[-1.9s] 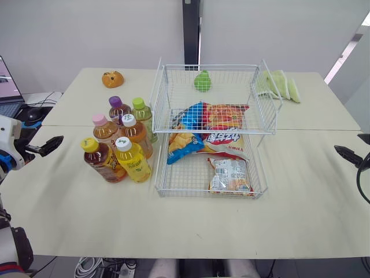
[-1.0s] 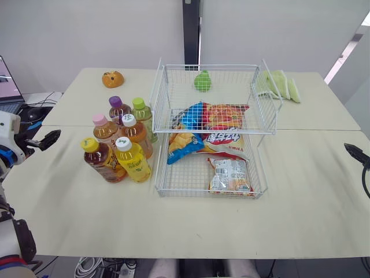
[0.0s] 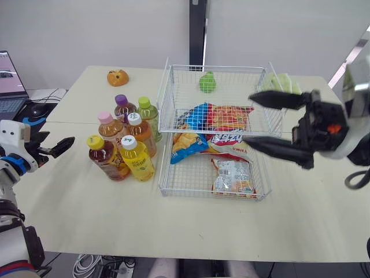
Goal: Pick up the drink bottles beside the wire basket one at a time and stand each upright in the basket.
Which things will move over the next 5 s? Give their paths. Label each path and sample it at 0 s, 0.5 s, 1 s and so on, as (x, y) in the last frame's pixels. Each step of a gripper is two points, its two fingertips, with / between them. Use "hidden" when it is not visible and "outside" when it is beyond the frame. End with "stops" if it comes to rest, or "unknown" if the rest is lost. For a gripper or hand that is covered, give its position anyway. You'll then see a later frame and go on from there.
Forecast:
iced tea bottle with yellow cap: (109, 159) (102, 163) (110, 159) (108, 160) (102, 154) (74, 122) (46, 89) (101, 33) (173, 39) (234, 58) (249, 58)
peach drink bottle with pink cap: (114, 135) (108, 138) (117, 136) (113, 137) (113, 137) (113, 136) (112, 135) (114, 134) hidden hidden (112, 134)
left gripper: (50, 132)/(75, 137) (21, 144)/(49, 150) (34, 164)/(69, 170) (79, 139)/(107, 144) (86, 126)/(106, 131) (51, 81)/(69, 86) (16, 35)/(32, 41) outside outside (248, 13)/(255, 23) (263, 18)/(273, 28)
right gripper: (242, 139)/(249, 97) (227, 150)/(224, 105) (221, 145)/(212, 104) (222, 144)/(215, 101) (225, 138)/(220, 97) (223, 133)/(220, 93) (221, 129)/(220, 89) (235, 126)/(245, 88) (254, 131)/(275, 95) (269, 134)/(299, 99) (266, 117)/(296, 84)

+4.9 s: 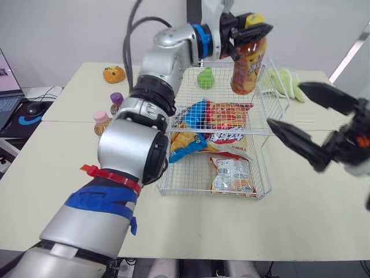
iced tea bottle with yellow cap: (249, 57) (249, 64) (246, 65) (240, 65) (243, 67) (248, 68) (245, 67) (242, 67) (245, 67) (248, 67) (245, 66)
peach drink bottle with pink cap: (112, 134) (113, 133) (112, 134) (108, 136) (110, 135) (115, 134) (112, 134) (109, 135) (103, 84) (98, 32) (151, 30)
left gripper: (263, 16)/(273, 26) (264, 25)/(273, 36) (205, 11)/(224, 16) (119, 0)/(142, 0) (56, 83)/(84, 83) (40, 160)/(73, 161) (69, 136)/(94, 138) (98, 112)/(114, 114) outside outside outside
right gripper: (267, 120)/(297, 85) (265, 108)/(294, 81) (259, 109)/(285, 81) (253, 110)/(275, 82) (233, 119)/(245, 88) (215, 128)/(219, 93) (219, 125)/(225, 91) (222, 123)/(231, 89) (222, 117)/(234, 83) (222, 111)/(237, 78) (232, 107)/(253, 76)

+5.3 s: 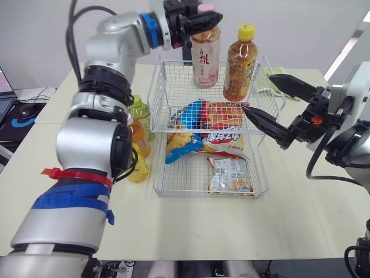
iced tea bottle with yellow cap: (240, 64) (242, 66) (242, 66) (243, 67) stops
peach drink bottle with pink cap: (206, 48) (215, 61) (214, 62) (215, 62) stops
tea bottle with purple cap: hidden hidden hidden hidden (122, 116) (126, 115) (126, 115) (125, 115) (124, 115) (113, 112) (97, 81)
left gripper: (210, 6)/(223, 16) (223, 22)/(235, 33) (204, 9)/(224, 28) (113, 34)/(140, 47) (43, 72)/(73, 79) (62, 117)/(91, 119) (92, 99)/(118, 103) (109, 92)/(130, 96) (112, 93)/(128, 96) (102, 88)/(115, 92) outside
right gripper: (241, 106)/(268, 76) (243, 105)/(272, 76) (242, 105)/(268, 75) (230, 114)/(248, 81) (218, 123)/(229, 89) (211, 129)/(219, 94) (213, 128)/(222, 93) (217, 127)/(230, 92) (218, 126)/(233, 91) (220, 124)/(234, 90) (223, 120)/(235, 86)

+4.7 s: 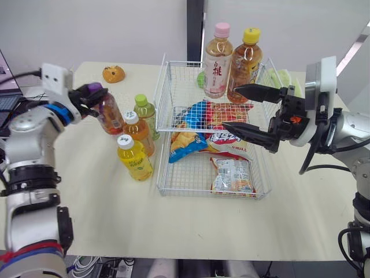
tea bottle with purple cap: (106, 111) (91, 62) (91, 21) (147, 15) (162, 31) (176, 47) (187, 60) (188, 60) (189, 61) (190, 61) (192, 63)
left gripper: (94, 84)/(108, 90) outside outside outside outside outside (164, 19)/(185, 33) (90, 0)/(113, 0) (71, 72)/(97, 74) (52, 144)/(82, 148) (72, 163)/(102, 172)
right gripper: (221, 123)/(234, 89) (224, 119)/(236, 83) (227, 114)/(242, 78) (236, 107)/(256, 72) (238, 107)/(260, 73) (240, 107)/(264, 73) (242, 107)/(267, 73) (243, 107)/(265, 72) (230, 125)/(241, 89) (216, 143)/(217, 105) (216, 145)/(216, 108)

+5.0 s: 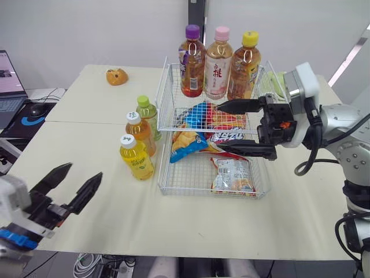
yellow drink bottle with white cap: (137, 158) (136, 159) (136, 159) (136, 159) (101, 129) (138, 74) (194, 56) (246, 81) (245, 86) (239, 86) (242, 86)
left gripper: (72, 163)/(102, 172) (110, 136)/(138, 147) (120, 135)/(140, 142) (127, 133)/(140, 138) (97, 88)/(107, 97) (136, 33)/(146, 36) (202, 13)/(210, 18) (268, 38)/(273, 52) (252, 31)/(263, 41) (199, 0)/(217, 16) (88, 87)/(113, 97)
right gripper: (216, 145)/(216, 108) (217, 149)/(217, 111) (216, 146)/(218, 108) (216, 144)/(220, 106) (217, 134)/(221, 98) (231, 127)/(244, 94) (245, 122)/(267, 90) (255, 120)/(282, 90) (253, 120)/(279, 90) (245, 125)/(265, 89) (213, 136)/(222, 98)

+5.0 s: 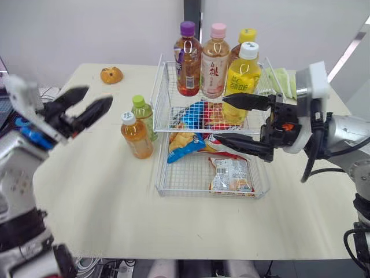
yellow drink bottle with white cap: (242, 86) (247, 87) (245, 87) (244, 86) (244, 85) (245, 86) (243, 85) (238, 85) (238, 85) (235, 85) (234, 85)
orange drink bottle with white cap: (137, 136) (143, 135) (141, 135) (138, 135) (126, 124) (118, 65) (164, 45) (203, 72) (205, 77) stops
left gripper: (88, 87)/(113, 97) (92, 134)/(119, 141) (115, 120)/(133, 126) (131, 109)/(142, 113) (118, 93)/(130, 99) (97, 47)/(108, 56) outside (214, 31)/(223, 45) (211, 38)/(227, 62) outside outside
right gripper: (213, 136)/(222, 98) (206, 134)/(212, 97) (210, 132)/(219, 95) (214, 129)/(224, 93) (215, 127)/(226, 90) (221, 121)/(234, 85) (232, 116)/(250, 81) (240, 117)/(263, 82) (241, 118)/(264, 83) (237, 118)/(258, 83) (235, 118)/(254, 83)

